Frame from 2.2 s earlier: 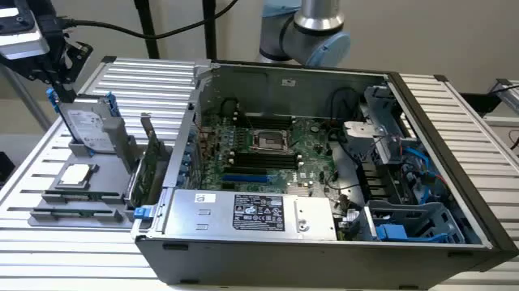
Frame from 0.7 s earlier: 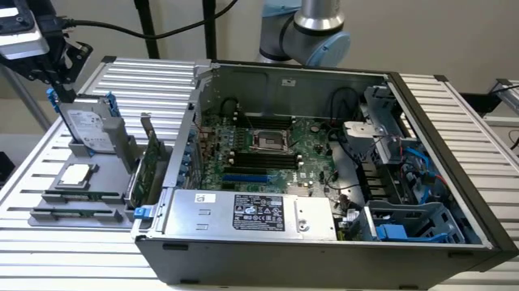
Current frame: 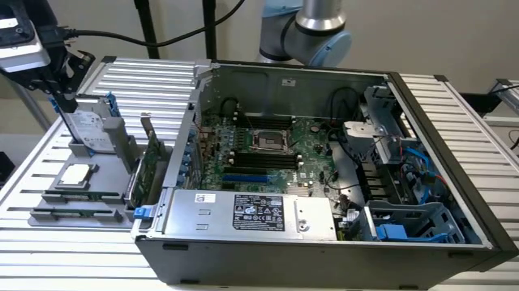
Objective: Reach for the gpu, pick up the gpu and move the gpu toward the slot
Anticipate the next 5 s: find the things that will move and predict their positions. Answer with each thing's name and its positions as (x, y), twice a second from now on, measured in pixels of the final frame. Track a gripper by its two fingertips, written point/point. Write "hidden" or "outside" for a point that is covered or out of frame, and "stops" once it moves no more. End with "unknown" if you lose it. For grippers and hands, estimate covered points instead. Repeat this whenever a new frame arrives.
black two-finger gripper: (67, 112)/(73, 111) (78, 119)/(84, 118) (89, 124)/(94, 123) (100, 127)/(105, 127) (110, 131)/(116, 130) (121, 134)/(126, 133) (126, 135)/(131, 134) (126, 135)/(131, 134) (126, 135)/(131, 134) (121, 134)/(134, 134) (118, 135)/(136, 135)

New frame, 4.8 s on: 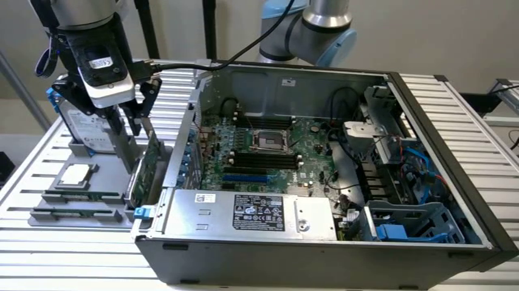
black two-finger gripper: (118, 134)/(136, 134) (117, 135)/(135, 135) (116, 136)/(135, 136) (115, 137)/(134, 137) (117, 142)/(136, 141) (120, 146)/(138, 145) (122, 150)/(140, 149) (126, 154)/(143, 154) (128, 158)/(145, 158) (130, 162)/(147, 162) (132, 166)/(149, 165)

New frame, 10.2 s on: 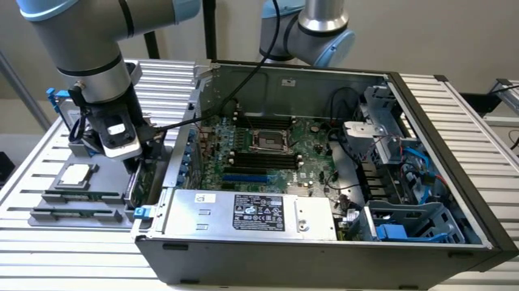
green graphics card: (144, 169) (143, 169) (143, 169) (142, 169) (142, 169) (141, 169) (140, 168) (139, 168) (138, 167) (136, 165) (133, 161)
black two-finger gripper: (133, 174)/(147, 173) (133, 174)/(145, 173) (134, 174)/(144, 173) (134, 174)/(144, 173) (133, 174)/(143, 173) (133, 174)/(143, 173) (133, 173)/(142, 172) (132, 171)/(141, 171) (131, 170)/(140, 169) (129, 167)/(139, 166) (125, 160)/(136, 159)

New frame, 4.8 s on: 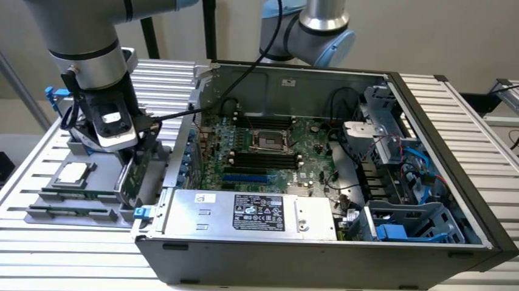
green graphics card: (135, 163) (131, 157) (127, 151) (124, 144) (122, 136) (124, 127) (134, 118) (145, 109) (158, 102) (173, 101) (188, 99)
black two-finger gripper: (127, 165)/(138, 164) (123, 155)/(134, 154) (120, 147)/(132, 146) (117, 137)/(129, 136) (115, 128)/(127, 127) (116, 118)/(129, 118) (125, 105)/(139, 105) (137, 95)/(152, 95) (150, 87)/(165, 88) (166, 87)/(181, 88) (182, 87)/(197, 89)

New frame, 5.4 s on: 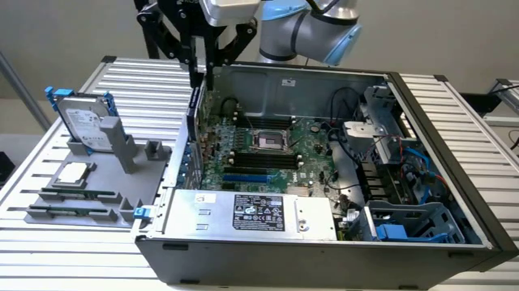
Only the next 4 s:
green graphics card: (200, 99) (217, 101) (235, 103) (252, 105) (270, 107) (285, 110) (294, 112) stops
black two-finger gripper: (195, 87)/(210, 89) (213, 90)/(227, 92) (230, 93)/(245, 94) (248, 96)/(262, 97) (265, 99)/(280, 100) (279, 102)/(294, 103) (287, 104)/(302, 105) stops

